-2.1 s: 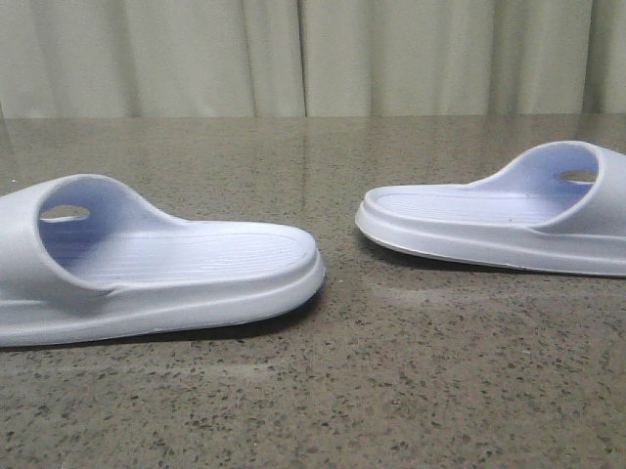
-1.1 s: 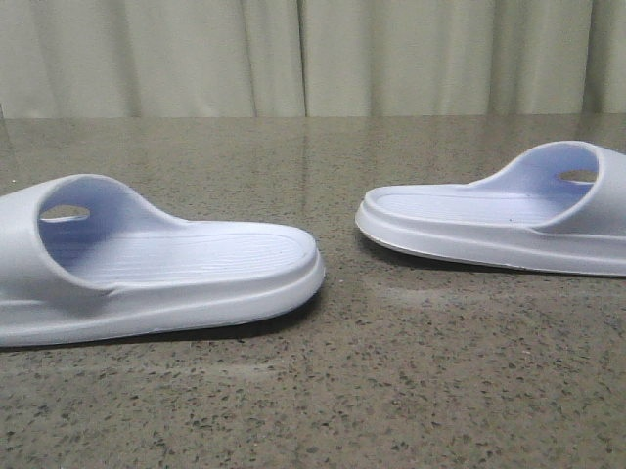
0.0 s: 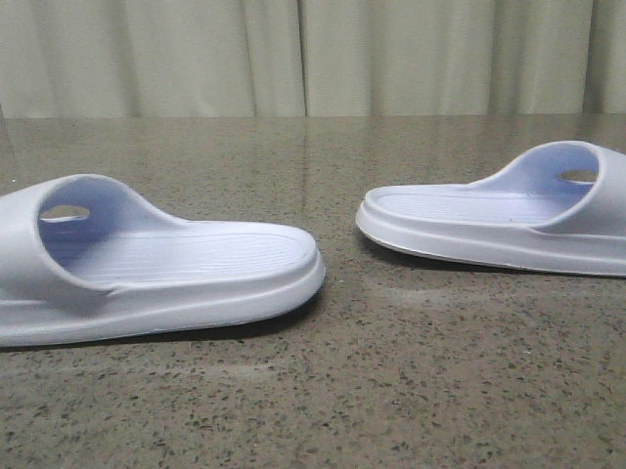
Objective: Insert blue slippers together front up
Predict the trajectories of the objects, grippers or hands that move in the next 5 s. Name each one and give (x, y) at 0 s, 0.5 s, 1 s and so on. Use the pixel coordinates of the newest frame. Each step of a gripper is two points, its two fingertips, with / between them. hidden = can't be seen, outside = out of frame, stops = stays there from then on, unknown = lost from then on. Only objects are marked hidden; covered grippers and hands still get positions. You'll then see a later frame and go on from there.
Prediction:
light blue slipper: (137, 266) (137, 266) (137, 266) (137, 266) (137, 266) (137, 266) (137, 266) (138, 265) (143, 263) (155, 251) (179, 197)

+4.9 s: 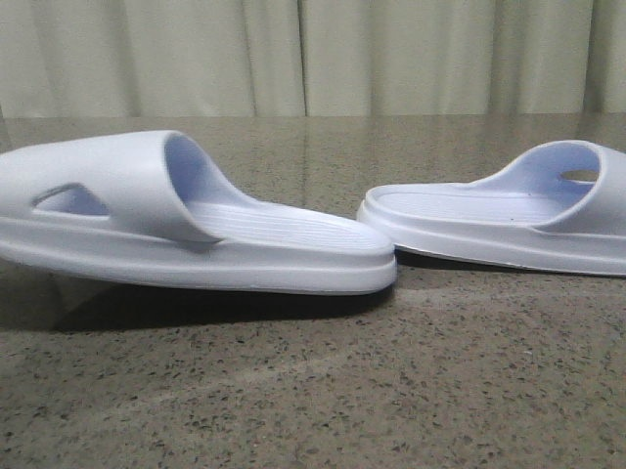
light blue slipper: (176, 220) (191, 108) (201, 42) (204, 44) (206, 46) (207, 47) (207, 47) (207, 47) (207, 48) (211, 45) (251, 26)

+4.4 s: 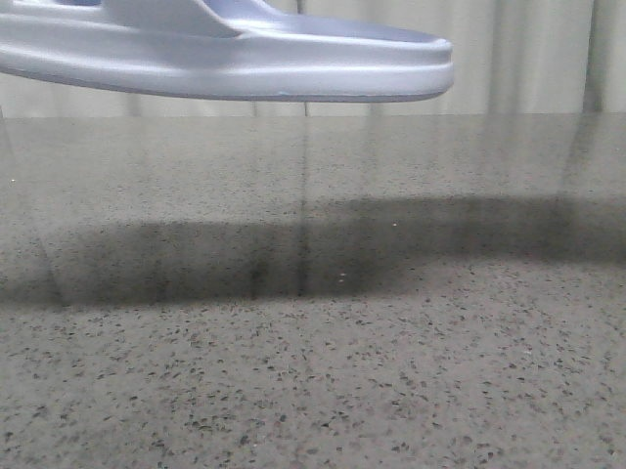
light blue slipper: (206, 47) (246, 28) (286, 9) (307, 9) (319, 18) (331, 26) (361, 14) (386, 8) (319, 99) (257, 184) (261, 195)
left gripper: outside outside outside outside outside outside outside outside outside (129, 128)/(113, 164) (140, 133)/(109, 192)

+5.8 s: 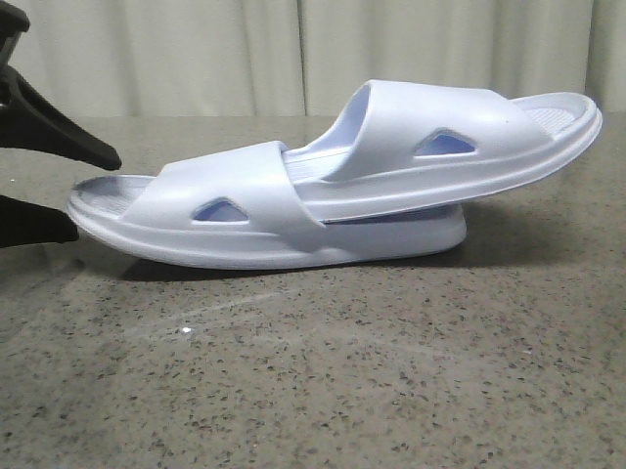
left gripper: (118, 163)/(76, 233) (77, 136)/(26, 186) outside outside outside outside outside outside outside outside outside

